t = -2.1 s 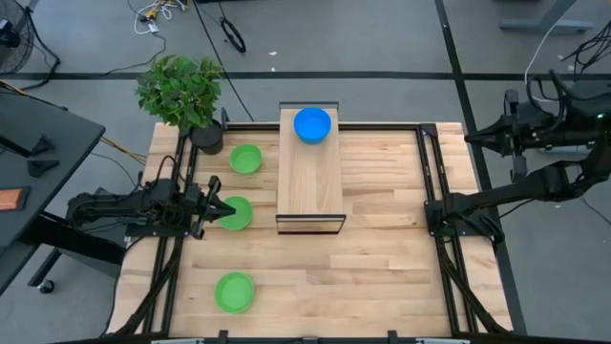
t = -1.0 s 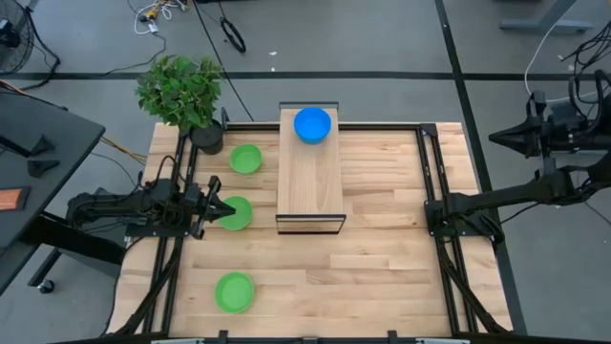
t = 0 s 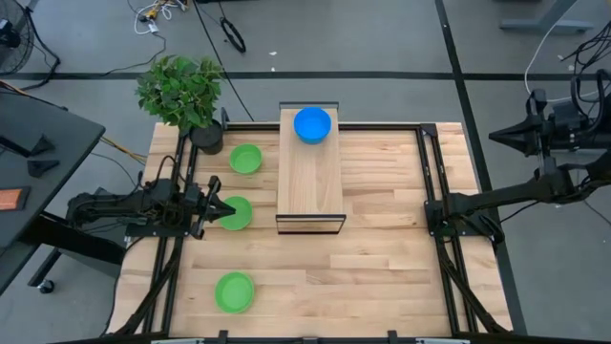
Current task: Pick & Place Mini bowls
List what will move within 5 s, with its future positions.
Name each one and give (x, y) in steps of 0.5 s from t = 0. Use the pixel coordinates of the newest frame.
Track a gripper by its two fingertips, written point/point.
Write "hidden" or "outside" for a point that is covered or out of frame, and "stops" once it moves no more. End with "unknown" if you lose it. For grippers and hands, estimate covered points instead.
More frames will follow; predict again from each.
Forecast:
robot's left gripper: (235, 210)/(234, 212) (235, 210)/(234, 212) (235, 210)/(234, 212) (235, 210)/(234, 212) (235, 210)/(234, 212) (235, 210)/(234, 212) (235, 209)/(234, 211) (232, 206)/(232, 208) (216, 197)/(215, 199) (188, 181)/(188, 181) (186, 167)/(186, 167)

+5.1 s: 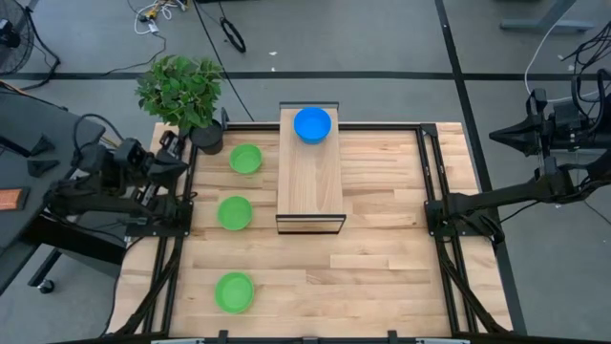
robot's left gripper: (186, 165)/(186, 165) (201, 153)/(201, 153) (218, 151)/(218, 151) (230, 150)/(230, 150) (233, 151)/(233, 151) (232, 156)/(232, 157) (248, 163)/(248, 163) (258, 160)/(258, 160) (250, 166)/(250, 166) (246, 178)/(246, 178) (247, 187)/(247, 188)

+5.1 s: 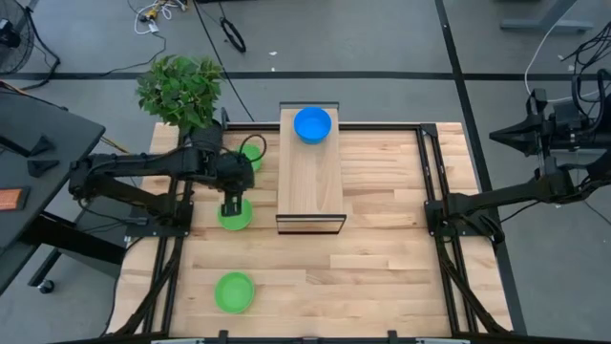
robot's left gripper: (247, 189)/(247, 189) (247, 187)/(247, 187) (245, 188)/(245, 190) (244, 171)/(244, 178) (245, 166)/(246, 174) (240, 170)/(241, 178) (242, 165)/(242, 173) stops

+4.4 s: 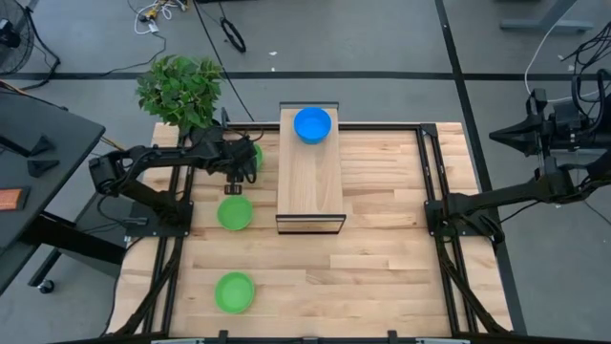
green mini bowl: (245, 159) (243, 157) (240, 155) hidden (242, 128) (253, 129) (275, 142) (290, 156) (304, 169) (312, 178) (309, 180)
robot's left gripper: (244, 166)/(244, 174) (244, 169)/(244, 171) (242, 171)/(242, 171) (246, 161)/(246, 161) (243, 147)/(243, 147) (252, 148)/(252, 148) (269, 162)/(269, 162) (289, 180)/(289, 180) (299, 189)/(299, 189) stops

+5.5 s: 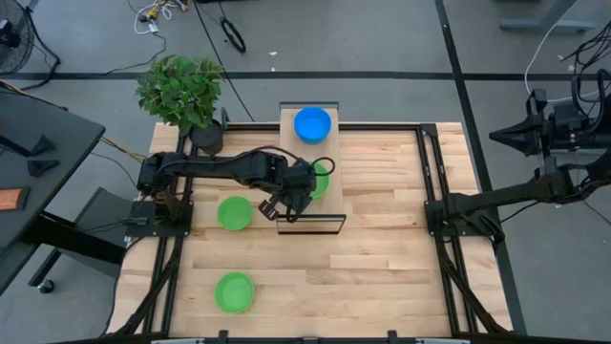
robot's left gripper: (298, 193)/(297, 195) (298, 192)/(295, 196) (297, 190)/(294, 193) (290, 180)/(283, 192) (263, 186)/(257, 198) (264, 205)/(258, 217) (253, 215)/(247, 227) (238, 221)/(234, 233) (238, 223)/(236, 235) (241, 220)/(242, 231) (240, 220)/(241, 231)

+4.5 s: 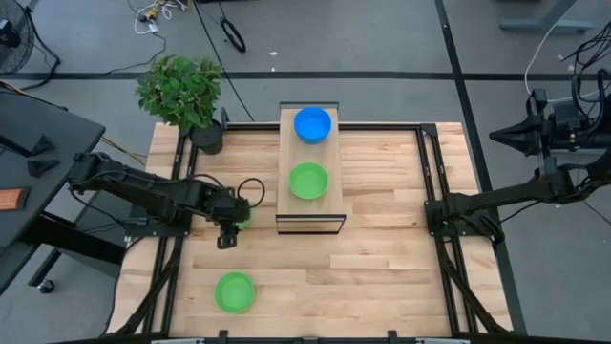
green mini bowl: (235, 213) (235, 213) (235, 213) (235, 213) (235, 213) (235, 213) (234, 212) (234, 210) (235, 207) (258, 191) (281, 174)
robot's left gripper: (241, 220)/(242, 231) (240, 220)/(241, 231) (239, 218)/(241, 228) (240, 221)/(241, 230) (240, 225)/(241, 230) (239, 224)/(240, 229) (241, 222)/(241, 227) (241, 225)/(241, 226) (239, 220)/(239, 220) (247, 199)/(247, 199) (269, 180)/(269, 180)

